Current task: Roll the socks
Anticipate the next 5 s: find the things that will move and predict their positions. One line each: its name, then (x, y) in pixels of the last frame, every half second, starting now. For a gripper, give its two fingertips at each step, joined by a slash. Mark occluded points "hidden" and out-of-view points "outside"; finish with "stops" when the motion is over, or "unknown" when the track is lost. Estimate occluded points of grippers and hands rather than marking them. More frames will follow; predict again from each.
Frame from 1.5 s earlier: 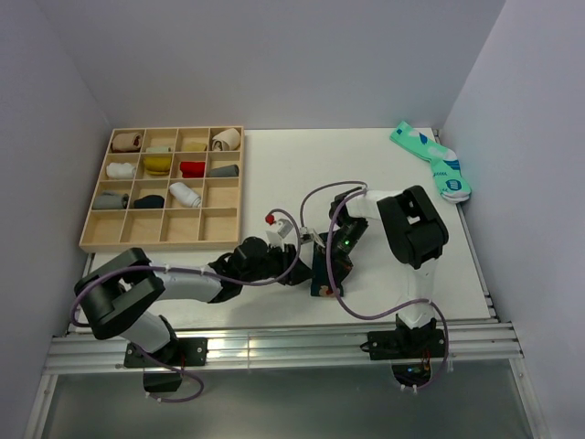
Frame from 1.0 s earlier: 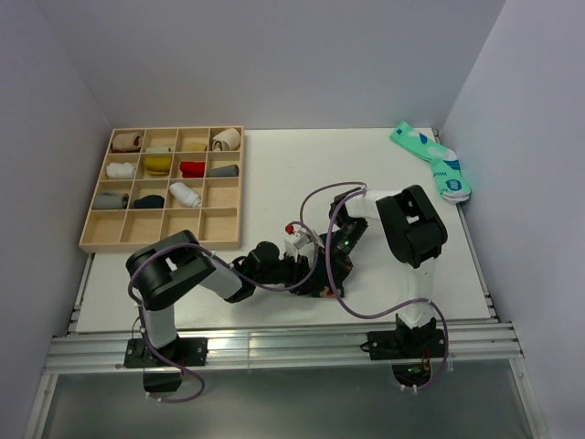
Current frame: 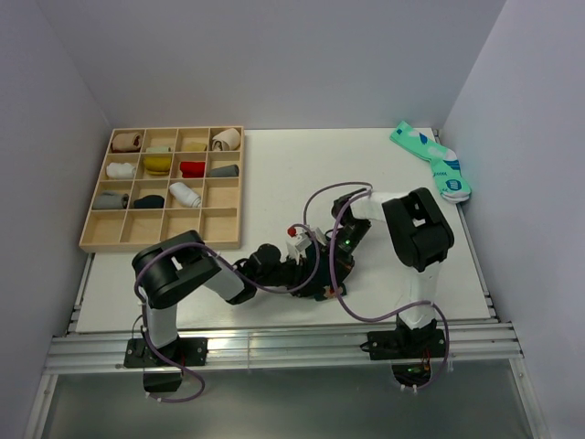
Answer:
dark teal sock: (325, 270) (324, 271) (323, 273) (324, 270) (324, 269) (324, 269) (324, 269) (324, 268) (315, 270) (303, 272) (305, 271)
robot's left gripper: (323, 289)/(325, 290) (334, 291)/(334, 291) (323, 294)/(323, 294) (324, 288)/(324, 288) (324, 289)/(324, 289) (324, 289)/(324, 289) (324, 289)/(324, 289) (321, 288)/(323, 287) (309, 289)/(311, 288) (293, 289)/(296, 287) (290, 280)/(295, 278)
robot's right gripper: (332, 289)/(332, 288) (339, 287)/(341, 281) (340, 275)/(342, 264) (347, 289)/(346, 276) (341, 305)/(338, 293) (337, 297)/(335, 286) (337, 297)/(335, 286) (334, 292)/(333, 288) (323, 290)/(323, 287) (312, 288)/(311, 287) (314, 285)/(314, 284)

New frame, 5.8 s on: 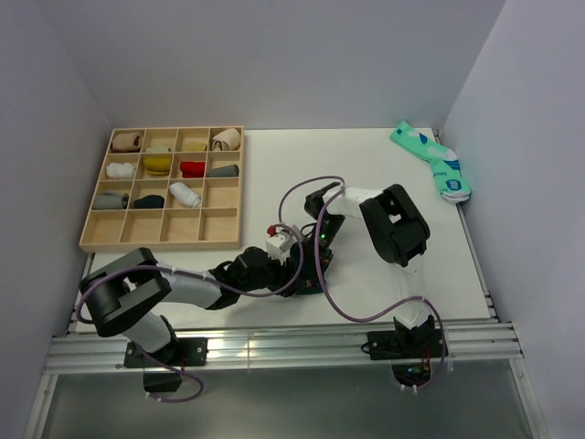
dark teal sock: (307, 270) (310, 271) (312, 273) (314, 274) stops
robot's left gripper: (297, 278)/(306, 283) (308, 283)/(308, 283) (310, 285)/(310, 285) (311, 289)/(311, 289) (311, 290)/(311, 290) (312, 291)/(312, 291) (310, 289)/(311, 289) (305, 289)/(307, 287) (307, 292)/(310, 290) (296, 289)/(304, 288) (300, 281)/(310, 286)
robot's right gripper: (314, 285)/(314, 284) (315, 286)/(316, 284) (320, 274)/(324, 265) (335, 260)/(340, 249) (334, 289)/(333, 273) (326, 303)/(322, 286) (320, 298)/(318, 290) (321, 292)/(320, 287) (323, 294)/(322, 290) stops

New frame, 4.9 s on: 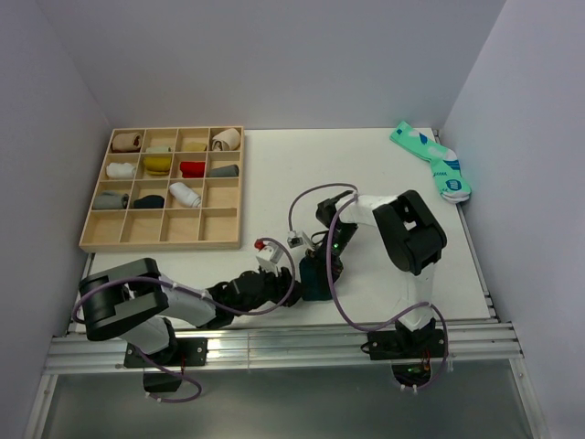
dark teal sock: (316, 278) (316, 278) (316, 278) (318, 279) (323, 278) (326, 276) (327, 277) (328, 277) (327, 277) (312, 275) (296, 276)
robot's left gripper: (298, 282)/(308, 286) (310, 283)/(319, 290) (310, 285)/(318, 291) (318, 288)/(318, 288) (320, 285)/(320, 285) (323, 283)/(323, 283) (324, 283)/(324, 283) (325, 282)/(325, 282) (325, 282)/(325, 282) (300, 278)/(300, 278) (287, 278)/(287, 278)
robot's right gripper: (322, 293)/(322, 292) (322, 293)/(322, 292) (323, 293)/(323, 292) (325, 292)/(326, 287) (332, 270)/(334, 260) (342, 274)/(344, 261) (342, 292)/(341, 277) (339, 293)/(336, 275) (336, 291)/(334, 281) (315, 281)/(314, 276) (304, 281)/(303, 277)

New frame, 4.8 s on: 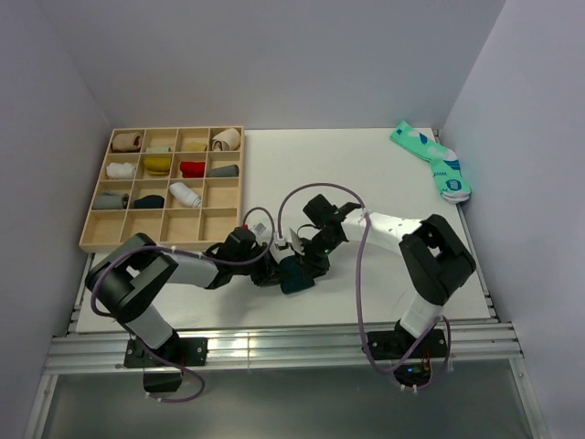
dark teal sock: (295, 274) (299, 280) (305, 283) (306, 283) (307, 283) (311, 284) (316, 284) (321, 284) stops
robot's left gripper: (288, 278)/(288, 278) (281, 278)/(284, 277) (281, 273)/(288, 274) (294, 279)/(302, 283) (304, 285)/(305, 286) (307, 285)/(307, 285) (312, 283)/(312, 283) stops
robot's right gripper: (305, 280)/(304, 276) (308, 286)/(308, 283) (314, 290)/(314, 288) (314, 289)/(314, 287) (315, 289)/(316, 287) (317, 283)/(320, 275) (331, 260)/(335, 249) (339, 280)/(338, 265) (333, 300)/(329, 284) (330, 297)/(327, 283) (326, 292)/(325, 285)

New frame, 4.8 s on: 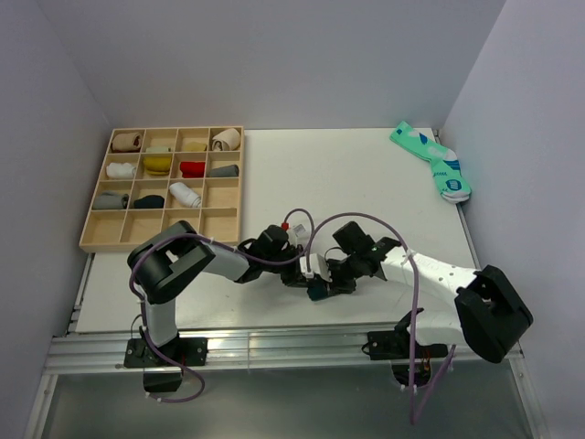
robot's left gripper: (318, 285)/(318, 285) (307, 278)/(313, 276) (285, 278)/(296, 277) (303, 272)/(314, 275) (303, 274)/(313, 277) (306, 275)/(315, 278) (292, 291)/(302, 291) (311, 296)/(321, 292) (318, 304)/(327, 295) (318, 301)/(325, 290) (315, 298)/(324, 286)

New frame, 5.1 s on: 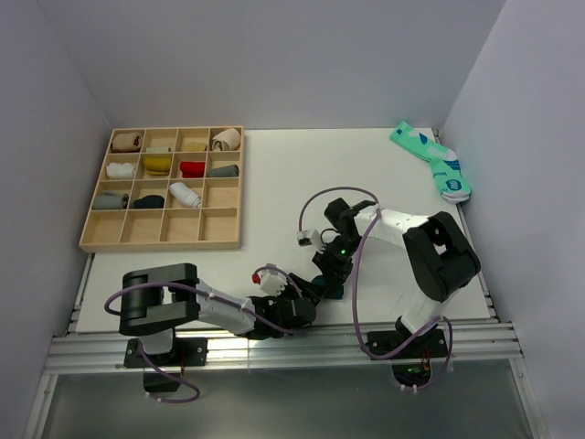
dark teal sock: (327, 287) (327, 287) (321, 283) (304, 270) (303, 268) (303, 267) (304, 266) (307, 267) (309, 269) (310, 272) (314, 273)
robot's left gripper: (315, 298)/(324, 287) (311, 296)/(319, 285) (300, 292)/(308, 280) (293, 289)/(301, 277) (282, 272)/(287, 258) (289, 270)/(295, 257) (291, 270)/(297, 257) (297, 269)/(301, 256) (297, 269)/(301, 257) (301, 269)/(303, 261) (302, 268)/(305, 261)
robot's right gripper: (329, 291)/(331, 288) (329, 292)/(331, 288) (322, 286)/(324, 283) (305, 273)/(308, 270) (302, 271)/(305, 268) (302, 270)/(304, 267) (302, 270)/(304, 267) (304, 269)/(306, 266) (302, 270)/(304, 267) (303, 272)/(305, 269) (314, 257)/(319, 247)

